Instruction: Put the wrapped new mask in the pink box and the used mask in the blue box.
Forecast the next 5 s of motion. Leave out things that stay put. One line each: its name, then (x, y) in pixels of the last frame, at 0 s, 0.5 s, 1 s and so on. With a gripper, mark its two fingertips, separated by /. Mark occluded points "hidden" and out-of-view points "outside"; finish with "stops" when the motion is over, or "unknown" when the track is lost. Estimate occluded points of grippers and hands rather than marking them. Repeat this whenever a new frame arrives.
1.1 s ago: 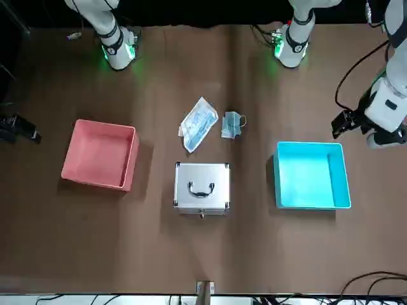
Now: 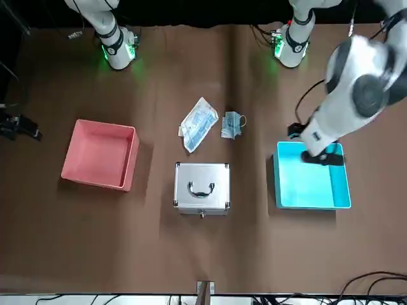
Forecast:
wrapped mask in clear packet: (198, 125) (198, 125) (198, 125) (198, 125) (198, 125) (198, 125) (198, 125) (198, 122) (197, 120) (184, 116) (160, 114)
folded blue used mask: (232, 125) (232, 125) (232, 125) (232, 125) (232, 125) (242, 135) (254, 146) (280, 162) (302, 176) stops
left gripper: (40, 140)/(42, 135) (74, 139)/(75, 134) (121, 142)/(123, 134) (151, 139)/(152, 131) (178, 135)/(178, 128) (186, 131)/(187, 124) (191, 127)/(193, 120) (191, 126)/(192, 120) (188, 125)/(189, 121) (173, 123)/(173, 119) (147, 122)/(147, 119)
right gripper: (288, 132)/(291, 138) (243, 128)/(245, 135) (224, 118)/(227, 131) (223, 120)/(225, 130) (224, 125)/(226, 130) (235, 130)/(236, 135) (246, 136)/(248, 140) (275, 152)/(276, 156) (300, 166)/(301, 170) (300, 170)/(301, 174) (304, 173)/(305, 179)

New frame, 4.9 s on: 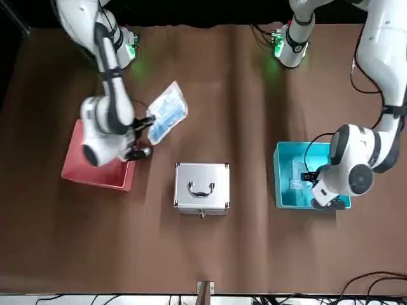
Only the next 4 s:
wrapped mask in clear packet: (167, 112) (120, 126) (97, 142) (102, 154) (106, 160) stops
left gripper: (154, 121)/(154, 118) (106, 130)/(107, 126) (85, 139)/(85, 135) (88, 149)/(85, 144) (84, 160)/(75, 148) (67, 170)/(59, 159) (41, 161)/(42, 155) (36, 145)/(37, 139) (42, 140)/(44, 133)
right gripper: (301, 174)/(303, 180) (321, 163)/(323, 170) (336, 137)/(337, 144) (336, 137)/(338, 144) (336, 135)/(337, 141) (333, 130)/(334, 137) (331, 131)/(333, 137) (336, 132)/(338, 138) (336, 132)/(338, 138)

